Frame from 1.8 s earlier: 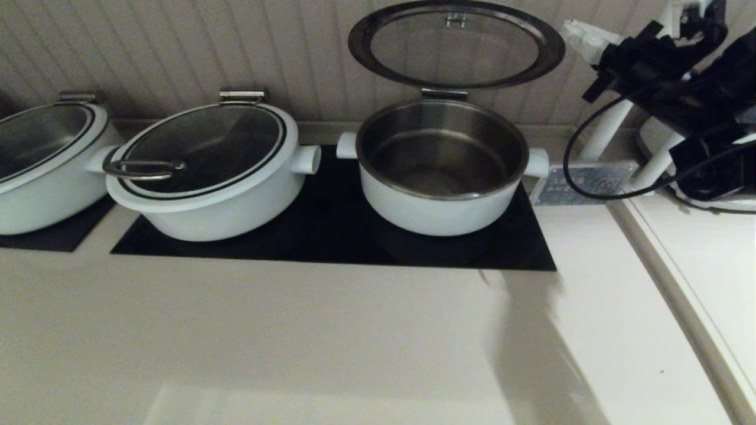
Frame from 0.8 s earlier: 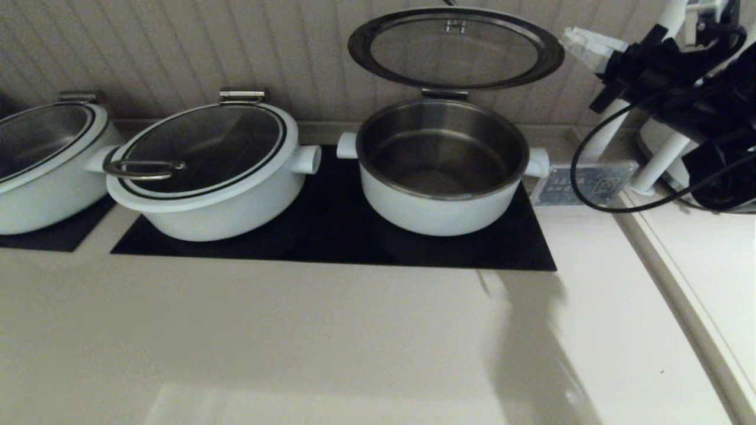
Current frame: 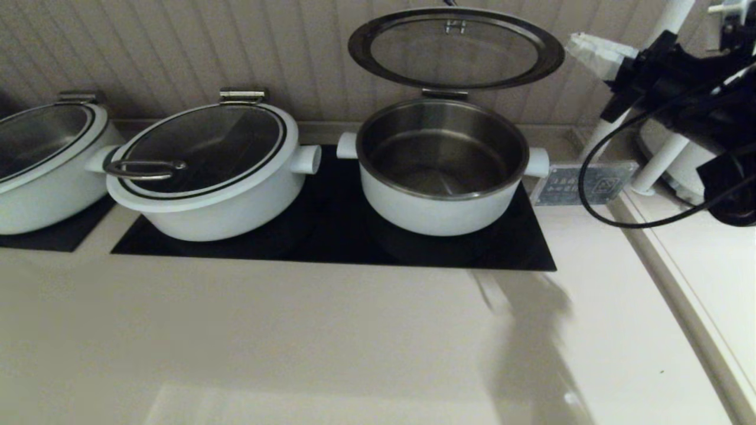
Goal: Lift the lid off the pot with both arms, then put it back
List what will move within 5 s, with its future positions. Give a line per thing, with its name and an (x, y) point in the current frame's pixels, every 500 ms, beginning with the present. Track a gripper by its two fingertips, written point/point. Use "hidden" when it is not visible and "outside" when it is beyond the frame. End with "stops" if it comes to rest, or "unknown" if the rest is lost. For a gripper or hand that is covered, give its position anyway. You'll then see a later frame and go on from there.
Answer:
glass pot lid with white rim: (456, 48) (456, 48) (455, 57) (453, 66) (451, 74) (449, 81) (445, 95) (444, 110) (444, 123) stops
robot's right gripper: (567, 34)/(569, 32) outside (546, 19)/(548, 18) (540, 29)/(542, 28) (539, 45)/(541, 44) (534, 70)/(535, 69) (517, 93)/(519, 91) (516, 112)/(517, 110) (508, 150)/(509, 148) (502, 162)/(503, 160) (515, 134)/(516, 133)

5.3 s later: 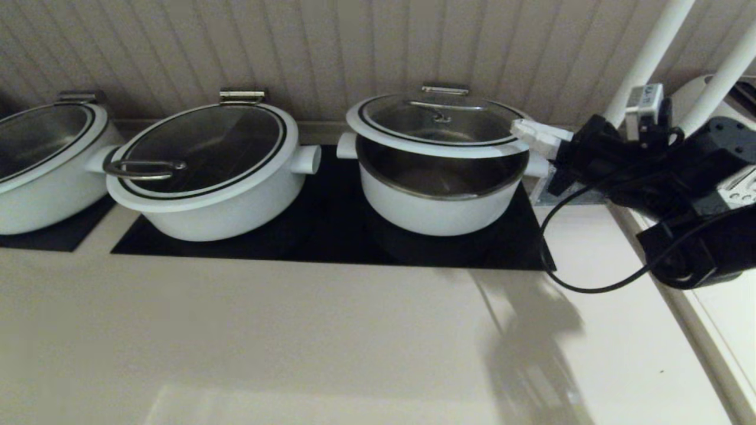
glass pot lid with white rim: (443, 124) (442, 135) (442, 144) stops
robot's right gripper: (512, 120)/(513, 118) (495, 145)/(496, 143) (489, 162)/(490, 161) (484, 176)/(485, 175) (507, 169)/(508, 167) (565, 130)/(566, 128) (678, 204)/(680, 203) (748, 327)/(750, 326) outside outside outside

